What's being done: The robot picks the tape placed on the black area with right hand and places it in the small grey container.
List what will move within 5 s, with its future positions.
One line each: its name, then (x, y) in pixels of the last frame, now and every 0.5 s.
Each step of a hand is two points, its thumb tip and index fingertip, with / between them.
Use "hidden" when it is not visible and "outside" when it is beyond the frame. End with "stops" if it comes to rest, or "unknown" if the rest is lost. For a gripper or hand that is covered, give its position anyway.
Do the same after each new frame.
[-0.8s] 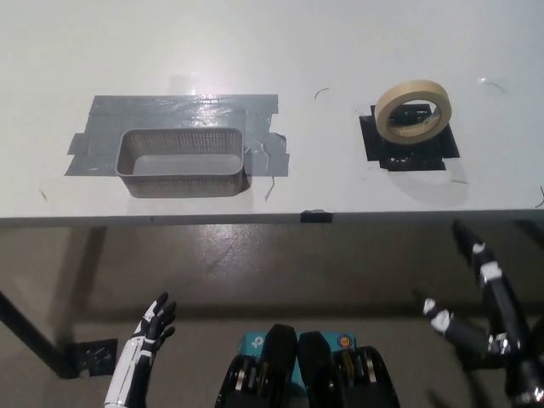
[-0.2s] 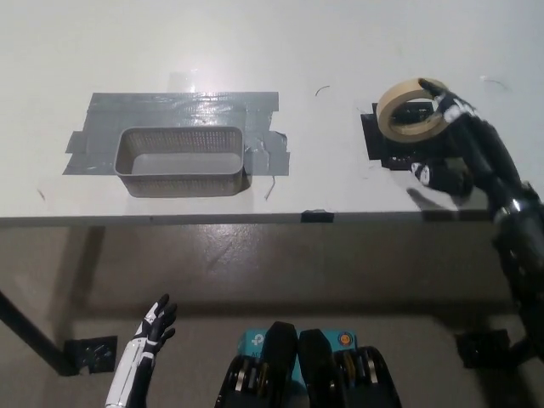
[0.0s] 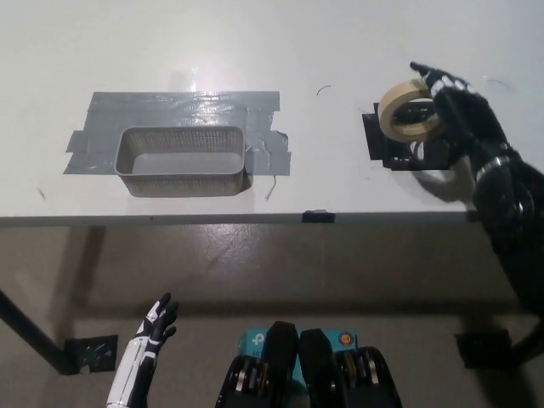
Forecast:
beige masking tape roll: (415, 110) (415, 110) (415, 110) (415, 110) (415, 110) (410, 104) (400, 64) (348, 25) (242, 25) (188, 86) (183, 120)
left robot hand: (175, 329)/(168, 294) (175, 327)/(169, 293) (174, 325)/(170, 291) (175, 324)/(171, 290) (177, 324)/(173, 290) (178, 325)/(173, 290) (181, 319)/(178, 285) (184, 315)/(182, 281) (192, 313)/(191, 279) (206, 306)/(208, 273) (213, 304)/(216, 271)
right robot hand: (411, 148)/(411, 64) (418, 148)/(420, 66) (419, 135)/(423, 53) (414, 117)/(418, 37) (419, 121)/(422, 57) (411, 99)/(405, 65) (403, 60)/(401, 26) (357, 21)/(352, 2) (251, 19)/(236, 0) (186, 73)/(161, 2) (181, 106)/(152, 29)

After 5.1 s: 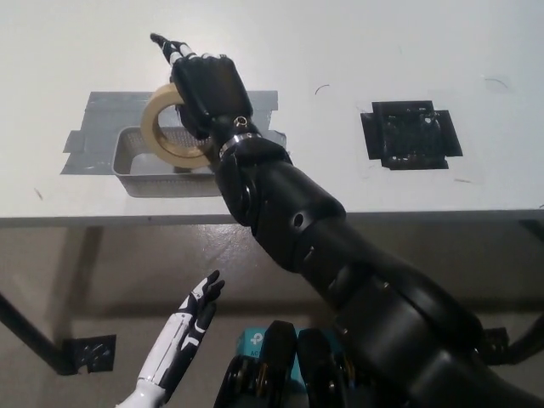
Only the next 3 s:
beige masking tape roll: (182, 126) (172, 138) (173, 141) stops
left robot hand: (214, 304)/(218, 271) (217, 305)/(221, 272) (218, 299)/(222, 266) (217, 286)/(221, 253) (210, 268)/(214, 235) (190, 265)/(191, 232) (178, 286)/(177, 251)
right robot hand: (179, 110)/(151, 35) (177, 120)/(159, 42) (190, 74)/(192, 16) (234, 62)/(258, 0) (331, 152)/(369, 48) (399, 285)/(454, 196) (400, 314)/(445, 231)

